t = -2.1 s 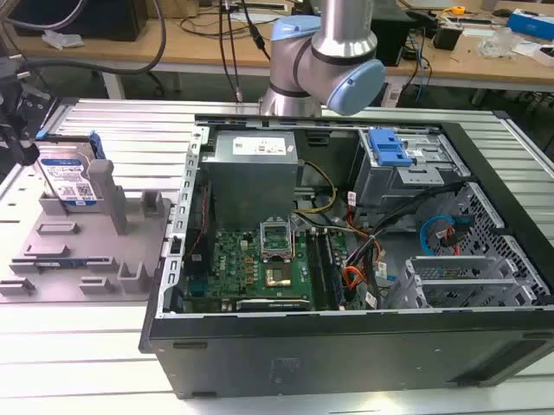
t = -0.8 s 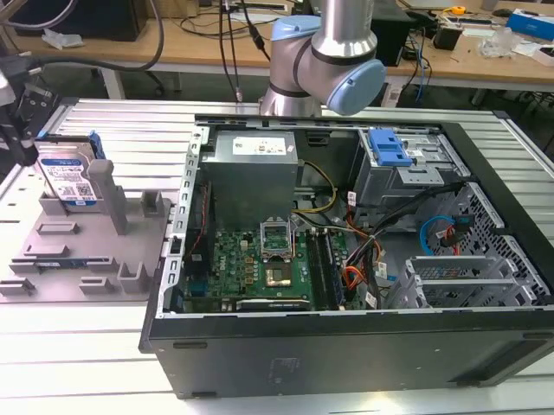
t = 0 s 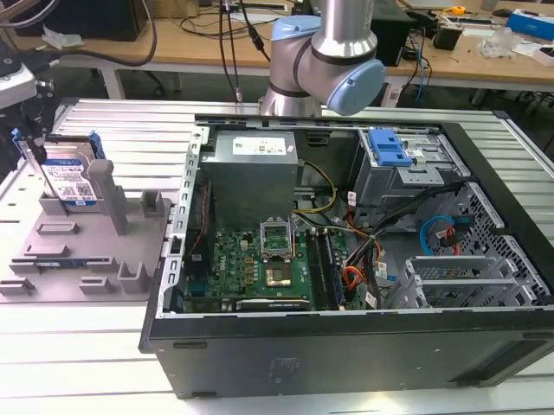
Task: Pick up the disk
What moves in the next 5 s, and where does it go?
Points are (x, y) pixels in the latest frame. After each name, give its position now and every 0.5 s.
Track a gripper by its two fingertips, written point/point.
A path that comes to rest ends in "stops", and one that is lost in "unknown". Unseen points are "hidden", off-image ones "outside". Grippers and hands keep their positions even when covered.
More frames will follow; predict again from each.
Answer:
black two-finger gripper: (42, 162)/(0, 171) (47, 160)/(1, 173) (49, 158)/(3, 175) (49, 158)/(7, 176) (47, 157)/(10, 177) (45, 156)/(12, 178) (43, 155)/(13, 179) (40, 155)/(15, 180) (38, 155)/(18, 180) (38, 153)/(18, 178) (35, 148)/(14, 169)

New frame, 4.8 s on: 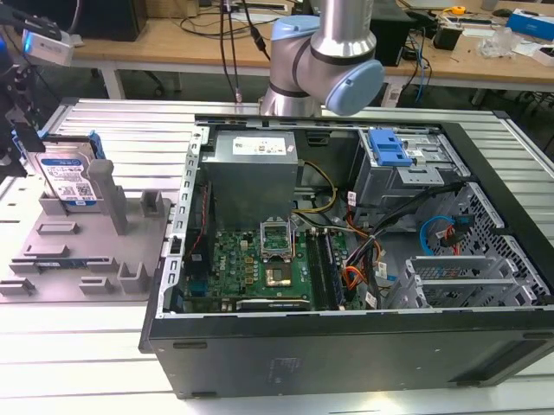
black two-finger gripper: (37, 151)/(18, 176) (33, 143)/(9, 159) (31, 131)/(12, 147) (30, 124)/(16, 140) (30, 124)/(16, 140) (32, 124)/(17, 141) (34, 125)/(19, 142) (36, 127)/(22, 144) (39, 129)/(25, 147) (42, 131)/(28, 149) (44, 133)/(28, 151)

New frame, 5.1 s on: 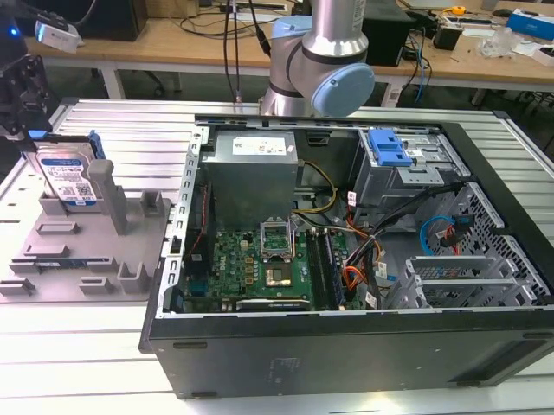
black two-finger gripper: (44, 133)/(29, 151) (46, 136)/(31, 155) (48, 139)/(33, 158) (49, 141)/(35, 159) (49, 143)/(35, 161) (47, 147)/(36, 162) (45, 151)/(37, 162) stops

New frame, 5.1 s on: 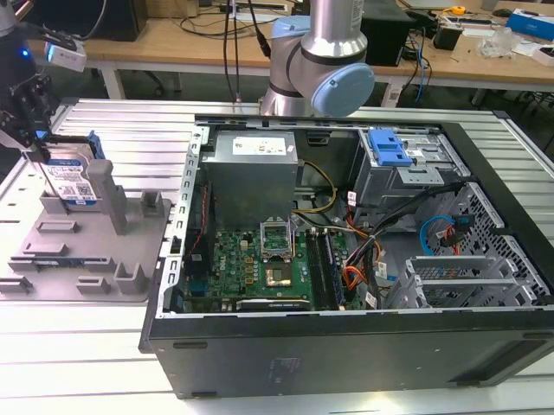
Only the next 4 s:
hard disk in blue caddy: (69, 172) (69, 171) (69, 170) (67, 167) (63, 157) (59, 147) (53, 134) (44, 116) (37, 101)
black two-finger gripper: (43, 155)/(39, 161) (43, 154)/(39, 160) (43, 154)/(38, 160) (41, 151)/(37, 157) (34, 139)/(29, 145) (27, 127)/(22, 133) (23, 119)/(17, 125) outside outside

